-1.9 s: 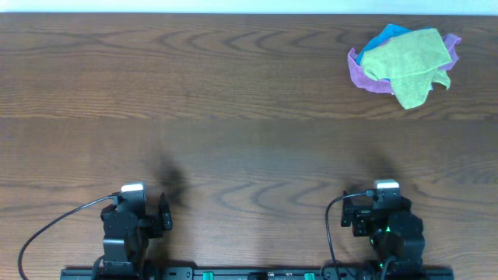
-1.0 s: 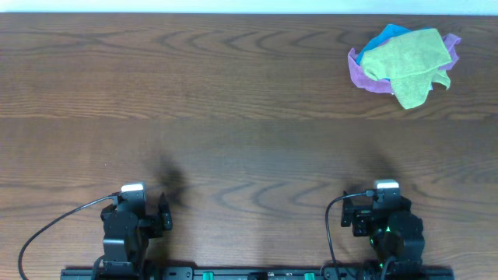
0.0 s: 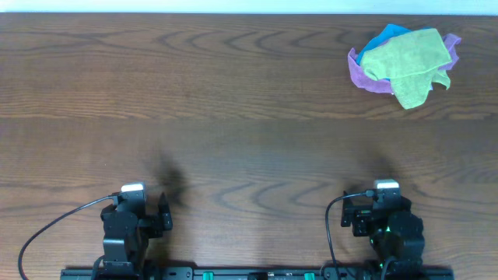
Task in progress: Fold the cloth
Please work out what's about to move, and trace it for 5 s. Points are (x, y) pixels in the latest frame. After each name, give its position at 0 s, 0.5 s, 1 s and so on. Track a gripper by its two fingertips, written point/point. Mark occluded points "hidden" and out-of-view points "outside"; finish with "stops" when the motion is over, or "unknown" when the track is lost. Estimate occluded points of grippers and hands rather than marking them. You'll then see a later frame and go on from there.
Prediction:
light green cloth: (407, 64) (407, 64) (407, 64) (407, 64) (407, 64) (407, 64) (406, 65) (404, 65) (390, 69) (355, 106) (281, 151)
robot's right gripper: (345, 193)/(385, 191) (347, 188)/(388, 187) (379, 148)/(425, 155) (391, 91)/(433, 102) (400, 57)/(438, 69) (399, 32)/(435, 44) (389, 47)/(411, 55) (403, 47)/(403, 47) (405, 39)/(405, 39) (357, 83)/(357, 83) (263, 133)/(263, 133)

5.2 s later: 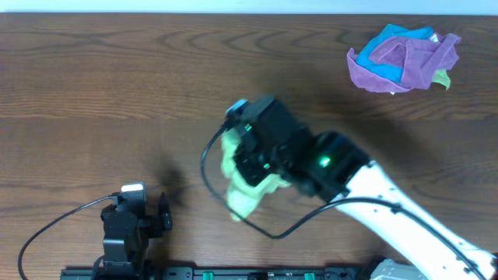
light green cloth: (252, 170) (209, 204) (223, 124) (223, 124) (223, 124) (224, 124) (224, 124) (225, 124) (233, 121) (240, 117) (293, 103)
robot's left gripper: (125, 199)/(163, 196) (125, 199)/(163, 196) (125, 199)/(163, 196) (143, 196)/(178, 193) (132, 195)/(168, 189) (123, 197)/(160, 188) (123, 197)/(160, 188) (123, 197)/(160, 188) (137, 195)/(173, 191) stops
robot's right gripper: (233, 157)/(233, 157) (191, 188)/(191, 188) (263, 83)/(301, 74) (226, 120)/(254, 107) (199, 150)/(222, 130) (200, 144)/(221, 126) (203, 140)/(220, 127) (218, 130)/(218, 130) (234, 109)/(234, 109) (276, 92)/(276, 92) (303, 84)/(342, 74)

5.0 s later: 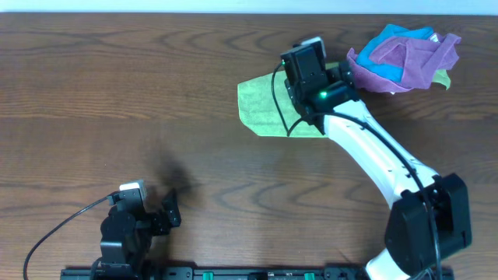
light green cloth: (293, 103) (296, 103) (296, 103) (296, 103) (296, 103) (297, 103) (298, 103) (299, 103) (294, 105) (288, 110) (282, 116)
robot's left gripper: (139, 195)/(175, 190) (148, 174)/(183, 169) (201, 131)/(223, 119) (236, 126)/(254, 111) (231, 119)/(250, 105) (239, 115)/(256, 101) (256, 117)/(265, 110) (258, 114)/(258, 114) (244, 115)/(244, 115) (237, 130)/(237, 130) (228, 133)/(228, 133)
robot's right gripper: (303, 84)/(342, 74) (296, 102)/(335, 104) (321, 102)/(353, 114) (320, 105)/(351, 117) (319, 108)/(349, 119) (318, 108)/(347, 119) (317, 111)/(346, 120) (322, 119)/(351, 127) (317, 131)/(344, 141) stops

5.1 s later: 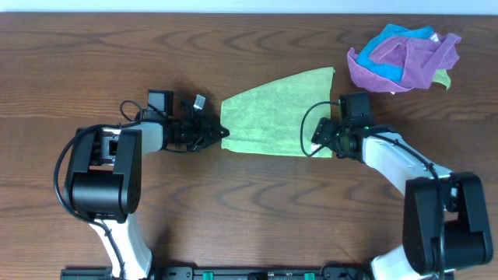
light green cloth: (281, 117) (281, 117) (279, 116) (274, 119) (263, 141) (256, 147) (253, 131) (250, 114) (247, 73) (249, 61) (253, 103)
robot's left gripper: (228, 134)/(228, 133) (228, 134)/(228, 133) (229, 130)/(229, 130) (221, 106)/(221, 106) (205, 117)/(205, 117) (198, 121)/(198, 121) (192, 109)/(192, 109) (193, 83)/(193, 83) (191, 42)/(192, 41) (200, 55)/(200, 55) (206, 112)/(206, 112)
robot's right gripper: (316, 132)/(339, 143) (313, 139)/(322, 143) (316, 138)/(316, 138) (312, 117)/(312, 117) (319, 140)/(319, 140) (310, 133)/(310, 133) (302, 121)/(302, 121) (306, 95)/(306, 95) (300, 44)/(300, 44) (304, 58)/(304, 58) (296, 100)/(296, 100)

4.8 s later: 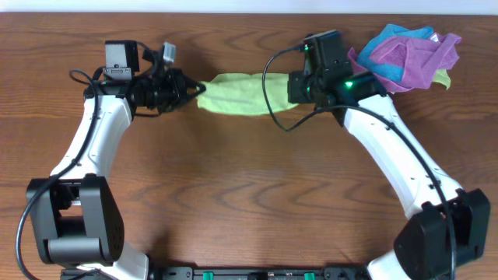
light green cloth: (251, 93) (256, 118) (260, 143) (258, 167) (257, 165) (255, 152) (253, 142) (252, 135) (251, 130) stops
robot's left gripper: (204, 91)/(205, 91) (206, 132)/(207, 131) (208, 169)/(208, 169) (209, 206)/(210, 205) (209, 203)/(210, 203) (211, 176)/(211, 176) (205, 135)/(205, 134) (204, 118)/(205, 118) (202, 112)/(202, 112) (198, 114)/(202, 113) (189, 117)/(209, 111)
robot's right gripper: (298, 86)/(298, 86) (309, 110)/(309, 110) (312, 155)/(312, 155) (308, 193)/(308, 193) (305, 187)/(305, 187) (302, 163)/(302, 163) (306, 133)/(306, 133) (302, 123)/(302, 123) (299, 120)/(299, 120) (296, 120)/(315, 121) (296, 120)/(321, 121)

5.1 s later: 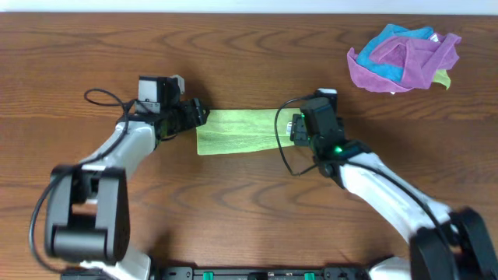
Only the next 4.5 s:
light green cloth: (252, 131) (252, 131) (252, 131) (251, 131) (251, 131) (250, 131) (248, 132) (242, 133) (235, 135) (230, 135)
robot's left gripper: (189, 116)/(208, 111) (212, 107)/(212, 107) (215, 125)/(216, 125) (214, 127)/(214, 126) (213, 127)/(214, 127) (213, 128)/(213, 128) (213, 129)/(213, 128) (212, 129)/(213, 129) (210, 132)/(211, 132) (192, 123)/(193, 123)
robot's right gripper: (298, 118)/(324, 121) (300, 137)/(327, 147) (297, 140)/(320, 152) (290, 134)/(311, 146) (291, 128)/(306, 137) (298, 126)/(303, 129) (293, 119)/(293, 119) (269, 117)/(269, 117) (258, 118)/(258, 118) (247, 117)/(247, 117)

